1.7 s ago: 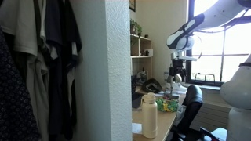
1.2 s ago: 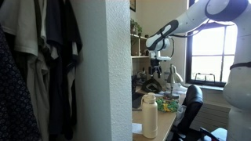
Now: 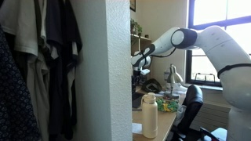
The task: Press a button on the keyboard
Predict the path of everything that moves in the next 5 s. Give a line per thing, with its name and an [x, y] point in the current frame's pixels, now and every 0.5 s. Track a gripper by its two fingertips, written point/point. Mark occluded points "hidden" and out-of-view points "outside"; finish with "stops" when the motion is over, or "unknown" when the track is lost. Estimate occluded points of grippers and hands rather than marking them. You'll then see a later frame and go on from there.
gripper: [138, 84]/[134, 87] [138, 85]/[134, 88] [135, 90]/[131, 92] [132, 91]/[129, 93] [130, 92]/[126, 94] [127, 95]/[126, 96] [126, 96]/[125, 96] stops

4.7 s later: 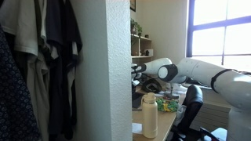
gripper: [125, 95]/[125, 95] [125, 94]/[125, 94] [126, 95]/[126, 95] [127, 98]/[127, 98] [127, 99]/[127, 100] [127, 100]/[127, 100] [127, 100]/[127, 100] [126, 97]/[126, 98] [128, 93]/[127, 93] [130, 91]/[129, 91] [133, 92]/[132, 92]

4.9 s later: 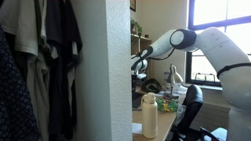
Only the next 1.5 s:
gripper: [132, 92]/[132, 92] [135, 93]/[135, 93] [139, 92]/[138, 92] [140, 91]/[139, 92]

